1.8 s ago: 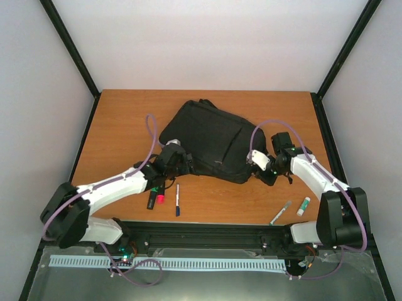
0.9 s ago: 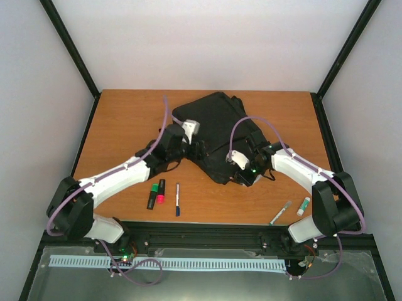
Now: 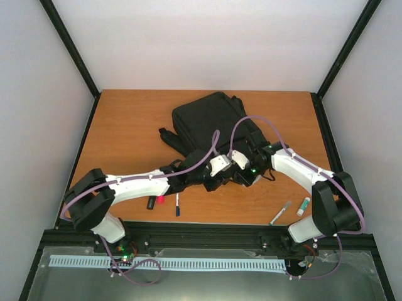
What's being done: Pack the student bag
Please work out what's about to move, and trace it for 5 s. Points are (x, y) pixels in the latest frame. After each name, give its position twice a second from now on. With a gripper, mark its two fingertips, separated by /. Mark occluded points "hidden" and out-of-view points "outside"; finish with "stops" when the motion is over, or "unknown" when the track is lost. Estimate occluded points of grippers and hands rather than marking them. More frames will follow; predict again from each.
left gripper: (231, 177)/(227, 182) (231, 177)/(227, 182) (231, 177)/(228, 182) (219, 177)/(216, 182) (205, 177)/(202, 181) (189, 169)/(187, 174) (208, 174)/(205, 178) (232, 182)/(228, 187) (235, 184)/(232, 187) stops
right gripper: (233, 180)/(236, 176) (239, 178)/(241, 174) (245, 177)/(247, 173) (247, 174)/(248, 170) (249, 171)/(249, 167) (243, 172)/(242, 168) (241, 173)/(240, 169) (242, 174)/(240, 169) (245, 170)/(243, 166) (251, 167)/(248, 163) (254, 159)/(251, 154)

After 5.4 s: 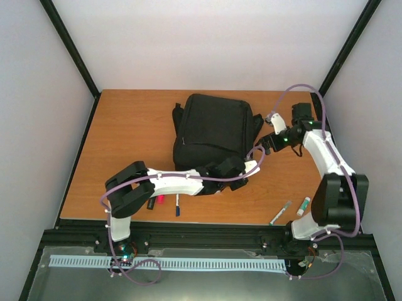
black backpack: (215, 137) (221, 141) (221, 141) (221, 141) (221, 141) stops
left gripper: (247, 181)/(243, 186) (271, 176)/(262, 185) (230, 141)/(224, 153) (185, 129)/(184, 138) (188, 138)/(188, 145) (191, 148)/(191, 152) (194, 157)/(194, 160) (194, 155)/(194, 159) (196, 148)/(196, 152) (198, 148)/(198, 152) (200, 149)/(200, 153)
right gripper: (260, 151)/(257, 145) (272, 153)/(266, 141) (270, 151)/(261, 139) (270, 153)/(260, 141) (265, 160)/(259, 150) (259, 152)/(256, 146) (259, 141)/(255, 134) (264, 151)/(259, 143) (274, 186)/(271, 182) (276, 202)/(278, 197) (277, 214)/(282, 209)

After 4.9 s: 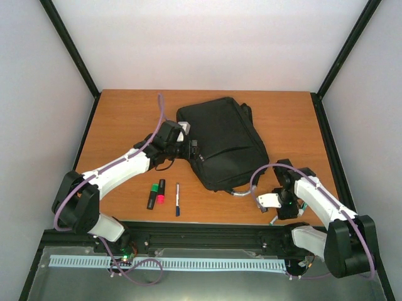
white pen with green tip: (280, 213) (278, 209) (273, 201) (264, 188) (254, 174) (246, 163) (243, 154) (243, 154) (242, 156) (239, 154) hidden
left gripper: (200, 149)/(200, 153) (200, 149)/(200, 154) (199, 150)/(199, 155) (199, 150)/(199, 154) (199, 149)/(199, 154) (199, 150)/(199, 154) (199, 151)/(199, 156) (202, 152)/(201, 157) (217, 155)/(211, 166) (230, 157)/(223, 166) (237, 156)/(231, 163)
right gripper: (277, 214)/(283, 209) (276, 211)/(280, 207) (271, 204)/(273, 199) (263, 190)/(265, 185) (253, 175)/(255, 172) (243, 162)/(245, 159) (240, 152)/(243, 149) (243, 157)/(246, 154) (242, 160)/(245, 157) (241, 160)/(244, 157) (248, 158)/(250, 153)

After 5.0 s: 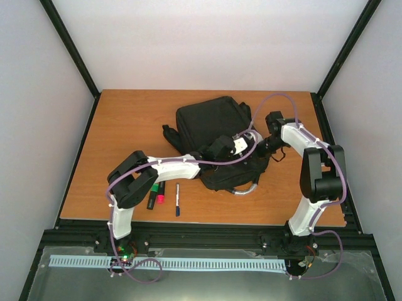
black backpack: (222, 144) (222, 144) (220, 148) (220, 153) (220, 154) (220, 154) (219, 154) (219, 154) (219, 154) (221, 155) (222, 157)
left gripper: (237, 156)/(232, 163) (237, 156)/(232, 161) (233, 155)/(229, 160) (228, 158)/(224, 161) (225, 159)/(222, 163) (225, 159)/(222, 163) (225, 159)/(222, 162) (225, 158)/(222, 162) stops
right gripper: (249, 157)/(250, 153) (252, 152)/(252, 147) (253, 151)/(252, 146) (249, 164)/(248, 158) (242, 164)/(244, 159) (238, 159)/(241, 155) (237, 159)/(240, 154) (237, 159)/(239, 154) (238, 155)/(239, 150) (244, 158)/(240, 151) (253, 166)/(248, 158)

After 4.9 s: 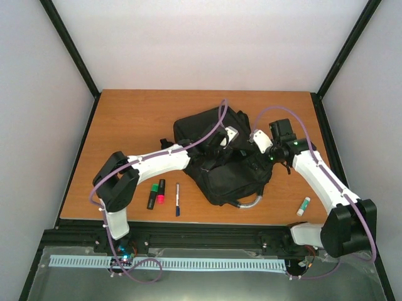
green and white glue stick: (303, 206) (303, 206) (303, 206) (303, 206) (303, 206) (303, 206) (303, 205) (302, 201) (299, 186) (298, 181) (298, 181)
right gripper: (252, 166)/(247, 159) (257, 165)/(253, 157) (279, 173)/(272, 160) (299, 187)/(292, 171) (305, 200)/(298, 187) (302, 210)/(295, 200) (305, 207)/(298, 204) (305, 200)/(299, 202) (302, 185)/(296, 186) (301, 180)/(295, 182) (301, 180)/(295, 182)

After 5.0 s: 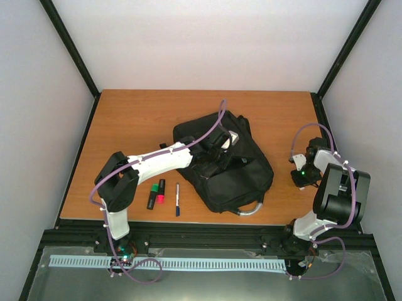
green and white glue stick: (298, 181) (286, 160) (257, 159) (248, 163) (245, 162) (244, 160) (241, 166) (239, 167) (240, 166) (240, 166) (238, 160)
right gripper: (301, 180)/(295, 182) (289, 164)/(285, 165) (260, 165)/(258, 160) (250, 168)/(250, 163) (247, 167)/(247, 162) (245, 165)/(247, 160) (241, 171)/(243, 166) (244, 173)/(243, 167) (255, 174)/(249, 164) (254, 178)/(248, 169) (244, 167)/(241, 160)

